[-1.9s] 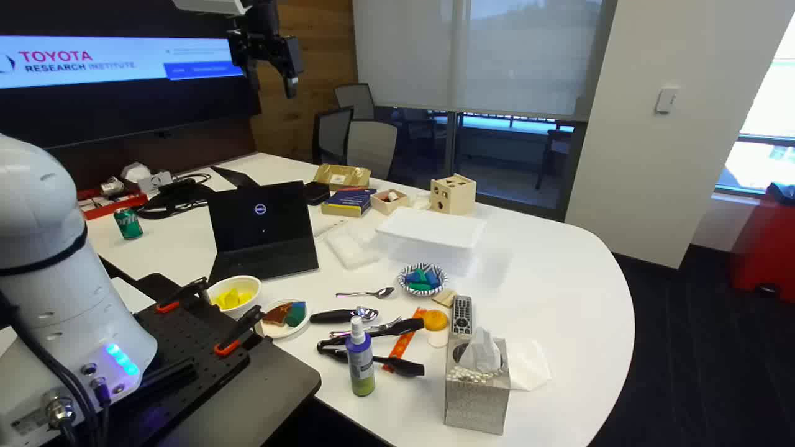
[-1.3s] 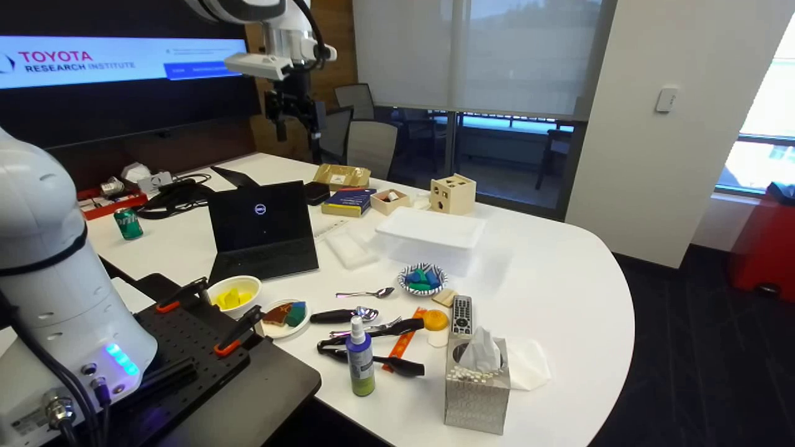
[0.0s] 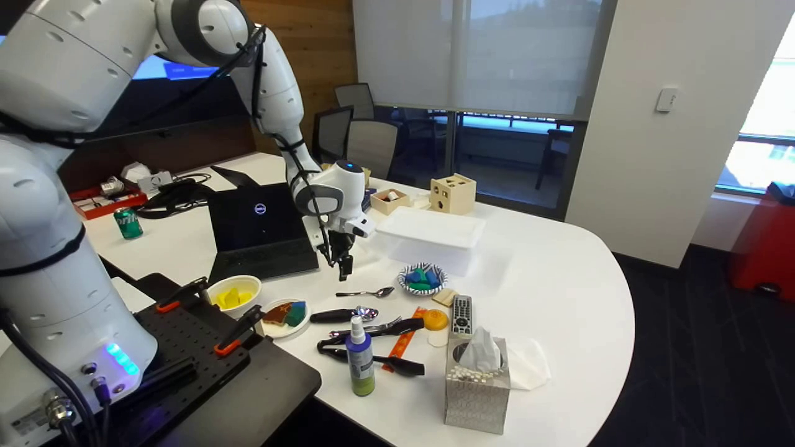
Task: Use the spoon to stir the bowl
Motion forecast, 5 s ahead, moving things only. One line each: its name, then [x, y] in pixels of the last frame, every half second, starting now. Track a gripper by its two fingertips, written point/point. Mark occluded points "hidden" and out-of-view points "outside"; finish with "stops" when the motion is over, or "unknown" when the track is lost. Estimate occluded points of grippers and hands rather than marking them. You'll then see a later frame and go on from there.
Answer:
metal spoon: [368, 293] [368, 293] [368, 293] [368, 291] [370, 286] [370, 286] [370, 286] [370, 286] [370, 286] [370, 286] [366, 270]
gripper: [344, 280]/[336, 261] [348, 291]/[344, 272] [346, 296]/[346, 279] [346, 295]/[347, 285] [347, 289]/[348, 286] [348, 288]/[348, 288] [352, 286]/[352, 278] [363, 293]/[362, 277] [363, 290]/[362, 282] [363, 288]/[363, 286] [358, 277]/[358, 275]

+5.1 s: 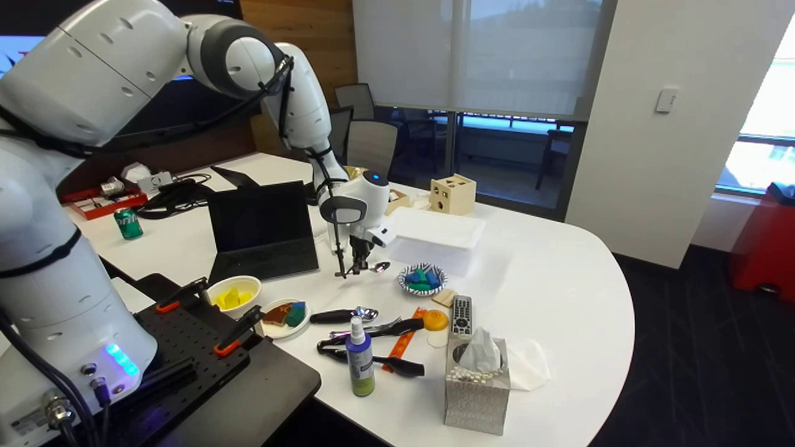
metal spoon: [365, 268] [378, 254] [382, 250] [386, 251] [391, 256] [391, 263] [392, 269] [399, 272] [405, 267] [405, 264] [398, 270]
gripper: [357, 273]/[357, 271] [373, 261]/[373, 258] [378, 250]/[378, 247] [377, 253]/[377, 250] [383, 259]/[384, 256] [383, 262]/[384, 259] [381, 271]/[382, 268] [390, 274]/[391, 271] [400, 270]/[400, 267] [398, 264]/[399, 261] [393, 268]/[394, 265]

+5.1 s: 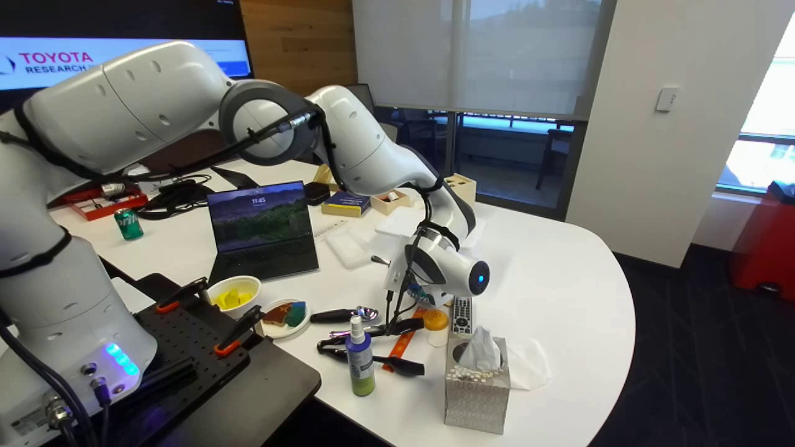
metal spoon: [397, 271] [400, 276] [411, 273] [408, 263] [403, 267] [400, 274] [402, 277] [406, 278] [409, 279] [414, 271] [416, 265]
gripper: [392, 268]/[393, 266] [392, 274]/[393, 271] [403, 273]/[404, 270] [403, 260]/[403, 257] [397, 264]/[398, 262] [395, 271]/[396, 268] [396, 275]/[398, 273] [401, 279]/[402, 276] [401, 280]/[402, 277] [410, 272]/[411, 270] [413, 257]/[414, 255]

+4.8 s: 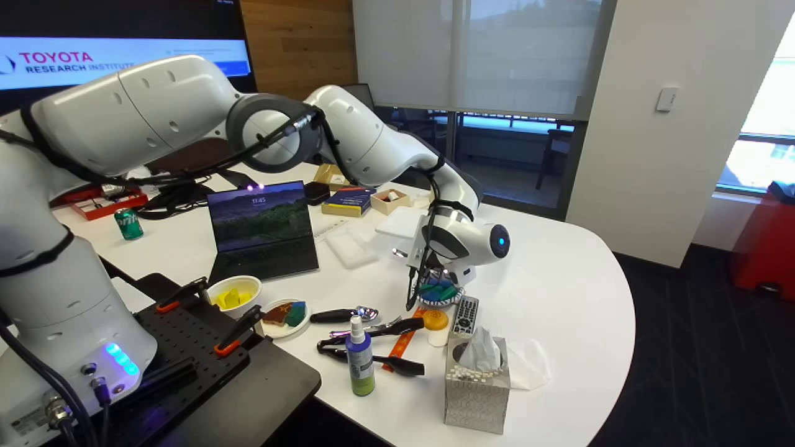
metal spoon: [417, 264] [415, 266] [413, 268] [413, 269] [408, 257] [394, 243] [384, 258] [381, 274] [380, 281] [378, 287] [378, 291]
gripper: [413, 261]/[414, 258] [411, 258]/[412, 255] [407, 268]/[408, 265] [407, 271]/[408, 268] [406, 257]/[407, 254] [383, 242]/[383, 239] [376, 261]/[376, 259] [372, 279]/[372, 277] [370, 290]/[369, 288] stops

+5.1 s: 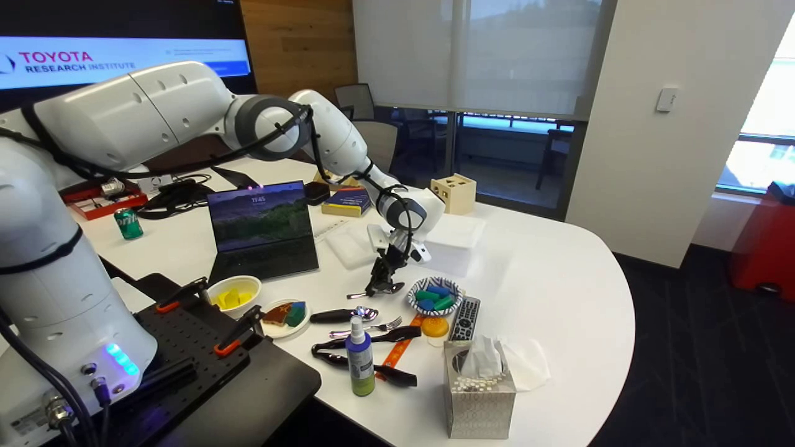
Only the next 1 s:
gripper: [370, 295]/[369, 292] [371, 296]/[367, 283] [381, 267]/[374, 251]

